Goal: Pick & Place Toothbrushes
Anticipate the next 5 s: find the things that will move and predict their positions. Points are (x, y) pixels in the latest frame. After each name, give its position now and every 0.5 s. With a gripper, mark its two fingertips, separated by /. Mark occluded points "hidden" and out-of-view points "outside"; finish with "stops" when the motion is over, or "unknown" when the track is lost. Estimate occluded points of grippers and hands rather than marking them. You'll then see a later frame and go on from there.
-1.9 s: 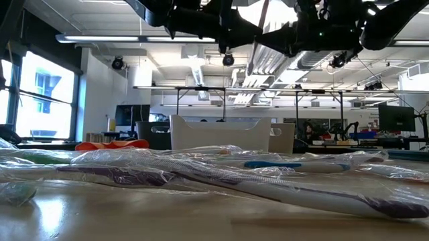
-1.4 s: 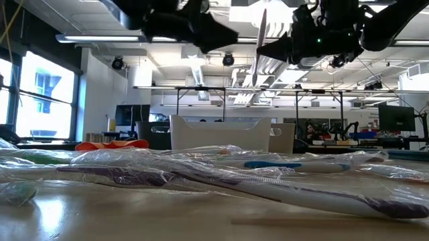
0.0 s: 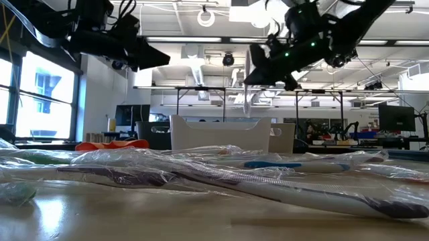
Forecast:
wrapped maroon and white toothbrush: (247, 82) (247, 108) (249, 115) (250, 124) (251, 133) stops
robot's right gripper: (246, 83)/(246, 84) (248, 111)/(249, 111) (249, 112)/(250, 113) (248, 111)/(255, 114) (254, 115)/(261, 117) (251, 108)/(256, 110) (250, 79)/(252, 80) (247, 60)/(247, 60) (243, 53)/(243, 54) (240, 44)/(240, 44) (238, 35)/(238, 36)

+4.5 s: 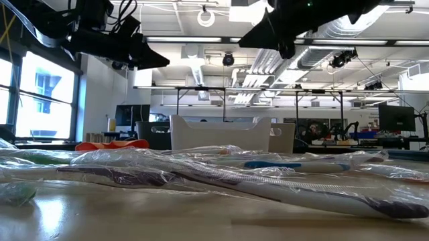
robot's right gripper: (240, 44)/(240, 44) (238, 35)/(238, 36) (237, 18)/(237, 18) (262, 54)/(262, 54) (236, 78)/(236, 78) (257, 91)/(257, 91) (295, 100)/(295, 100) (318, 102)/(318, 102) (315, 104)/(313, 110) (319, 146)/(314, 147) (329, 173)/(322, 171)

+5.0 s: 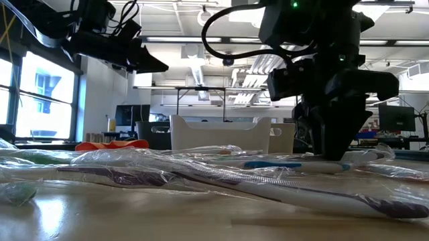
wrapped purple and white toothbrush: (334, 157) (327, 157) (329, 157) (304, 120) (276, 77) (248, 38) (227, 47) (218, 76) (215, 89) (214, 105) (214, 116)
wrapped orange and white toothbrush: (381, 169) (368, 167) (370, 168) stops
robot's right gripper: (329, 173)/(322, 171) (326, 171)/(323, 171) (326, 168)/(324, 168) (303, 110)/(302, 111) (271, 48)/(271, 50) (251, 47)/(251, 48) (224, 49)/(225, 50) (220, 88)/(222, 89) (216, 90)/(217, 90) (217, 112)/(218, 113) (218, 122)/(220, 123)

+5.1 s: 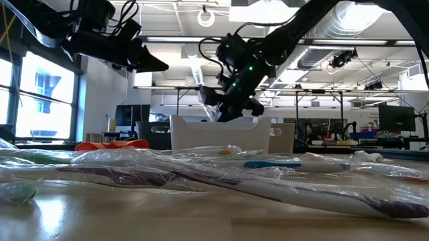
robot's right gripper: (217, 122)/(219, 123) (217, 122)/(225, 123) (217, 107)/(221, 108) (214, 104)/(215, 104) (207, 98)/(208, 98) (191, 88)/(192, 88) (188, 87)/(188, 87) (198, 64)/(199, 64) (215, 57)/(216, 57) (239, 67)/(239, 68) (260, 90)/(260, 91)

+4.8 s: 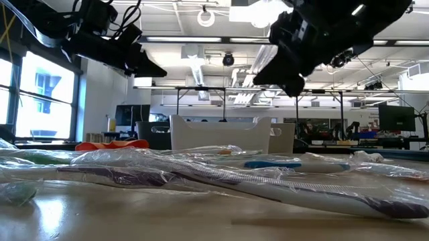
robot's left gripper: (165, 75)/(167, 74) (165, 75)/(167, 74) (165, 75)/(167, 74) (165, 75)/(167, 74) (165, 75)/(167, 74) (164, 76)/(167, 75) (164, 76)/(167, 75) (164, 76)/(167, 75) (164, 77)/(167, 76) (162, 82)/(165, 81) (159, 89)/(162, 88)
robot's right gripper: (252, 80)/(252, 80) (275, 102)/(275, 103) (285, 111)/(285, 112) (285, 111)/(285, 112) (274, 107)/(275, 108) (256, 82)/(256, 82) (251, 67)/(251, 67) (263, 59)/(263, 59) (262, 57)/(262, 58) (277, 83)/(277, 83) (277, 105)/(277, 109)

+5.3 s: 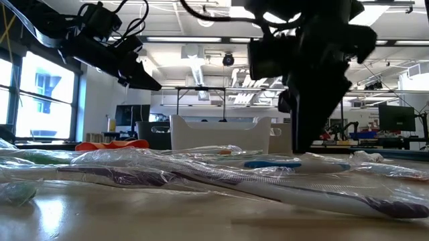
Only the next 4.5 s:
wrapped blue and white toothbrush: (276, 165) (276, 165) (276, 165) (275, 164) (267, 139) (254, 96) (241, 54) (233, 62) (225, 69) (222, 90)
robot's left gripper: (159, 89)/(162, 87) (159, 89)/(162, 88) (159, 89)/(161, 88) (159, 91)/(161, 89) (159, 91)/(161, 89) (159, 91)/(161, 89) (159, 91)/(161, 89) (159, 91)/(161, 89) (161, 84)/(164, 83) (167, 67)/(170, 65)
robot's right gripper: (300, 146)/(297, 149) (308, 177)/(305, 176) (305, 177)/(302, 175) (307, 177)/(306, 177) (307, 150)/(306, 150) (311, 87)/(310, 88) (261, 66)/(261, 67) (241, 71)/(242, 71) (241, 79)/(241, 79) (237, 96)/(238, 96)

